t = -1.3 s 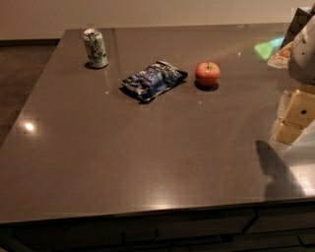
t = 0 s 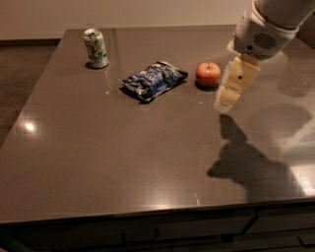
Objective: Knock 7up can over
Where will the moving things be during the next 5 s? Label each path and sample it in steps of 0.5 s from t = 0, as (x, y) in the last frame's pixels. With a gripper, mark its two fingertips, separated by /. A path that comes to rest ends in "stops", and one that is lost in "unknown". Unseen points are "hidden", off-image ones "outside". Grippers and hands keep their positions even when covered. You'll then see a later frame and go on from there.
robot gripper: (220, 109)/(220, 94) (189, 98)/(192, 82) (163, 86)/(172, 72) (141, 75)/(156, 62) (125, 69)/(142, 56) (118, 67)/(134, 54) (110, 64)/(128, 50) (103, 61)/(123, 45) (94, 60)/(115, 41) (87, 59)/(108, 40) (80, 58)/(101, 39)

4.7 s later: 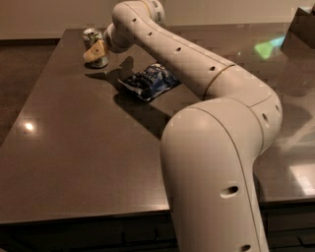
7up can: (95, 48) (95, 48) (95, 48) (96, 46) (97, 44) (100, 44) (100, 47) (101, 52) (101, 60) (102, 66) (100, 69)
robot gripper: (84, 59)/(105, 39) (78, 58)/(99, 39) (79, 55)/(97, 41) (83, 52)/(97, 42) (86, 49)/(99, 39) (89, 51)/(103, 40) (91, 56)/(105, 44) (93, 63)/(106, 49) (94, 72)/(107, 56) (96, 79)/(107, 62) (94, 84)/(105, 63)

